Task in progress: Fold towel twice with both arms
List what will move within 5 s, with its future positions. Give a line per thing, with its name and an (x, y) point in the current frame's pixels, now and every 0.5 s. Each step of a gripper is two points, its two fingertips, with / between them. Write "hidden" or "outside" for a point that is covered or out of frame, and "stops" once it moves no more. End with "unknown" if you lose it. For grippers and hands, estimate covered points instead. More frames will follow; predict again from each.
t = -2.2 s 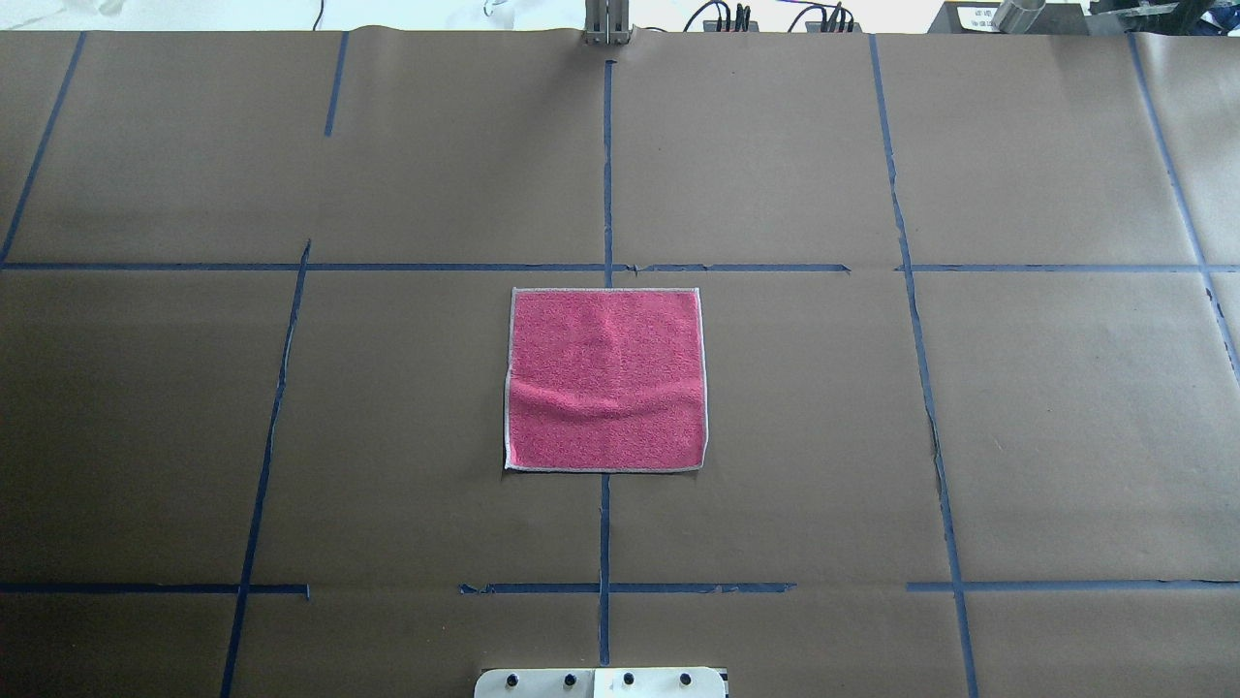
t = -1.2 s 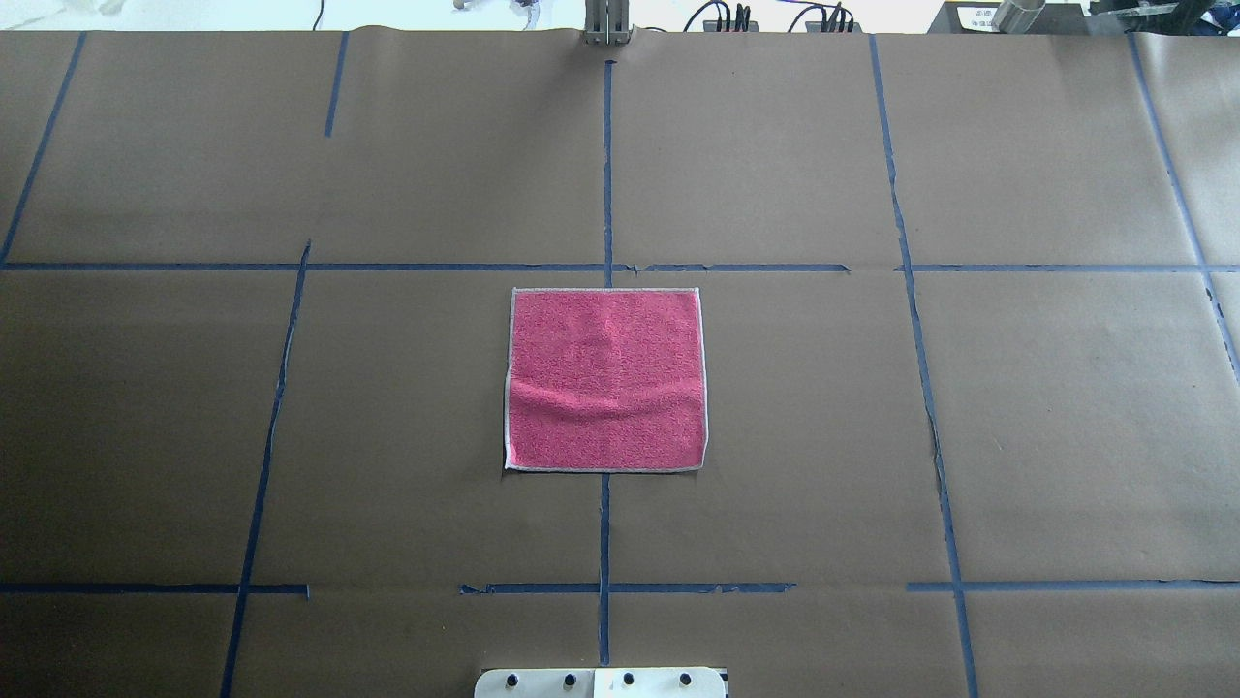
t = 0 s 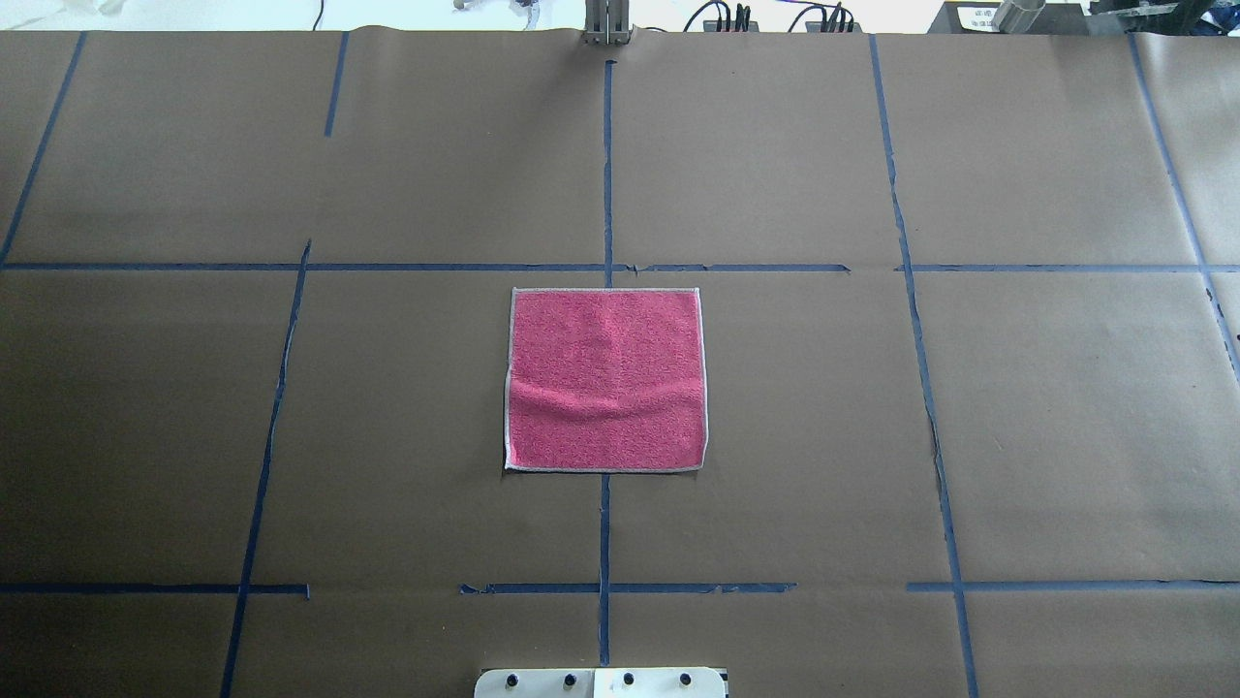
robot's left gripper: outside outside outside outside outside outside outside outside outside/(17, 315) (208, 348)/(274, 314) (374, 426)/(439, 387)
robot's right gripper: outside (1106, 333)/(1173, 327) (914, 356)/(985, 364) (730, 412)/(802, 430) (680, 428)/(750, 452) (663, 439)/(728, 464) (674, 453)/(711, 469) (691, 461)/(692, 462) (690, 458)/(690, 458) stops

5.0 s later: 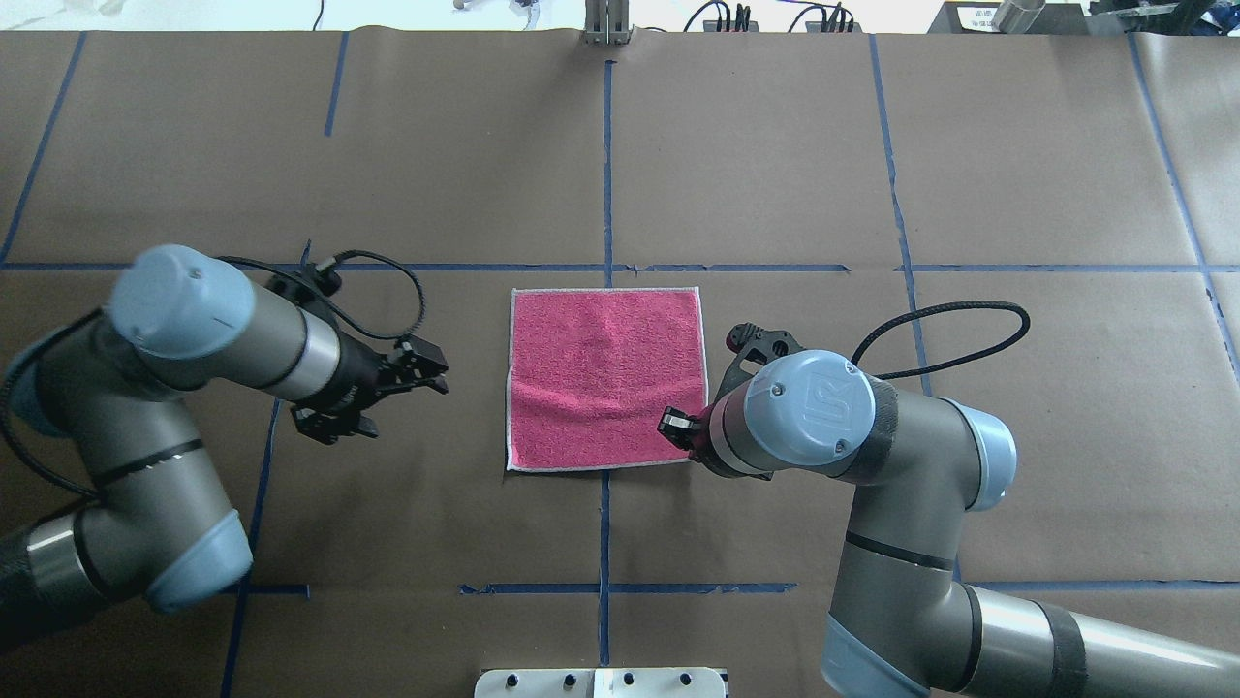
pink and grey towel: (606, 378) (606, 378) (608, 379) (608, 381) (608, 382) (610, 383) (619, 396) (628, 399) (630, 374) stops
robot's left gripper: (374, 426)/(439, 387) (451, 483)/(519, 446) (465, 489)/(527, 457) (481, 481)/(536, 453) (490, 477)/(535, 454) (514, 467)/(518, 465) (530, 464)/(531, 463) (540, 457)/(541, 456) (530, 390)/(531, 390) (532, 358)/(533, 358) (536, 345)/(538, 344)
robot's right gripper: (696, 452)/(696, 452) (697, 453)/(697, 453) (699, 454)/(700, 455) (702, 457)/(702, 458) (702, 458)/(702, 459) (700, 459)/(701, 460) (701, 465)/(702, 466) (712, 485)/(713, 485) (720, 418)/(720, 419) (715, 358)/(716, 358) (718, 341)/(719, 342)

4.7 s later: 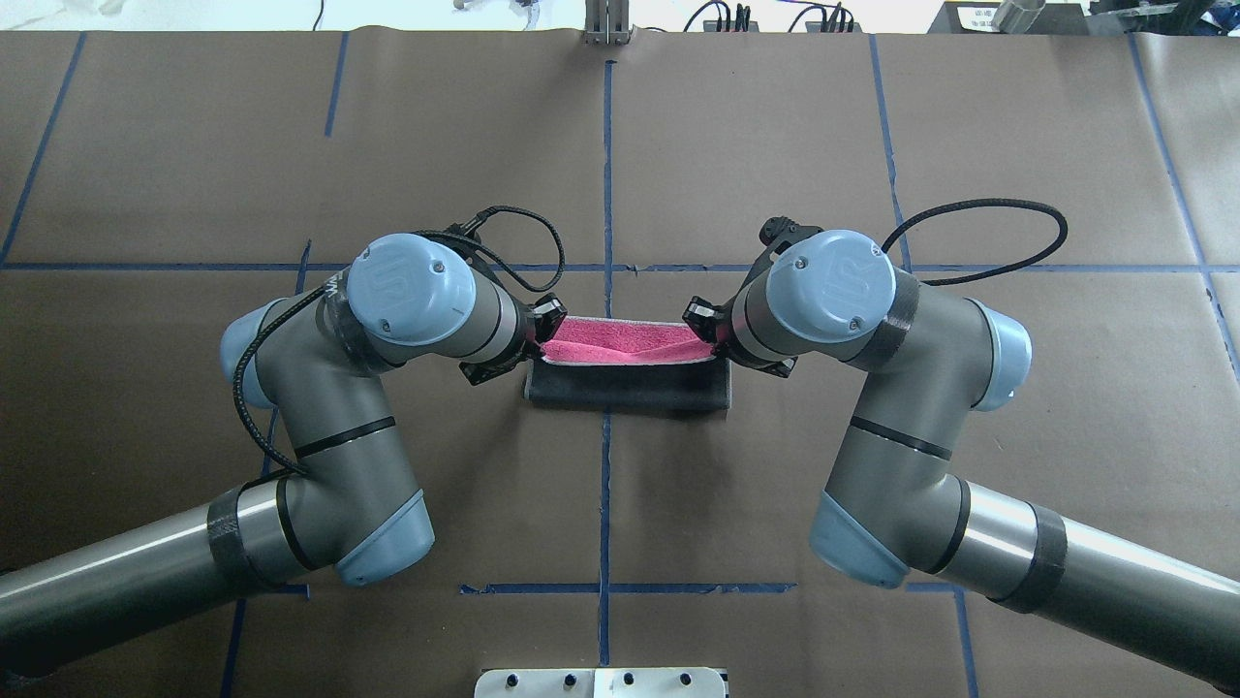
robot's left gripper: (535, 353)/(536, 353) (528, 337)/(536, 330) (502, 326)/(544, 291) (519, 357)/(562, 320) (511, 389)/(551, 350) (512, 404)/(552, 366) (523, 400)/(547, 377) (535, 387)/(536, 386) (509, 380)/(510, 379) (541, 378)/(543, 377) (626, 396)/(627, 395)
robot's right gripper: (718, 350)/(719, 350) (716, 335)/(722, 338) (699, 316)/(729, 334) (711, 297)/(770, 335) (741, 283)/(805, 326) (742, 284)/(806, 327) (742, 285)/(806, 329) (741, 289)/(806, 332) (741, 283)/(806, 327) (758, 270)/(823, 316) (790, 258)/(855, 305)

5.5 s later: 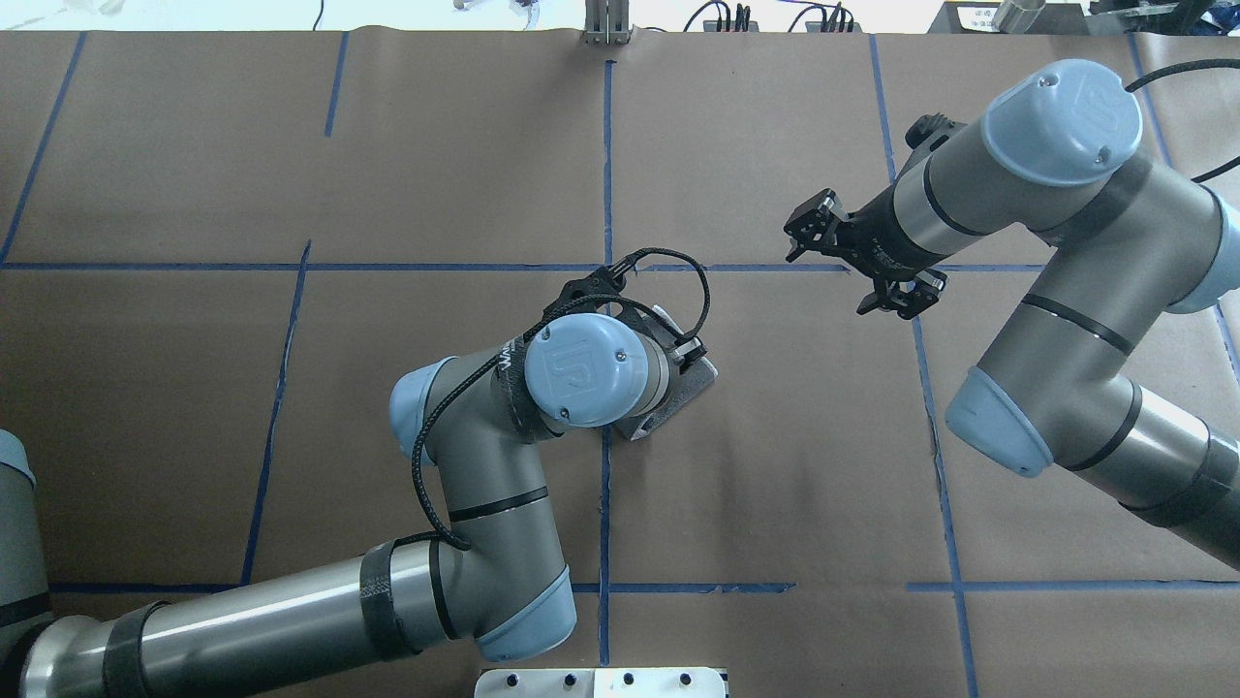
robot's left gripper: (664, 378)/(666, 377) (683, 355)/(684, 354) (689, 357)/(714, 340) (677, 356)/(738, 313) (581, 335)/(648, 299) (364, 317)/(436, 300) (109, 308)/(181, 319) outside outside outside outside
robot's right gripper: (793, 258)/(858, 306) (795, 260)/(860, 307) (805, 264)/(870, 311) (829, 267)/(895, 315) (920, 262)/(992, 299) (1054, 278)/(1131, 296) (1179, 299)/outside outside outside outside outside

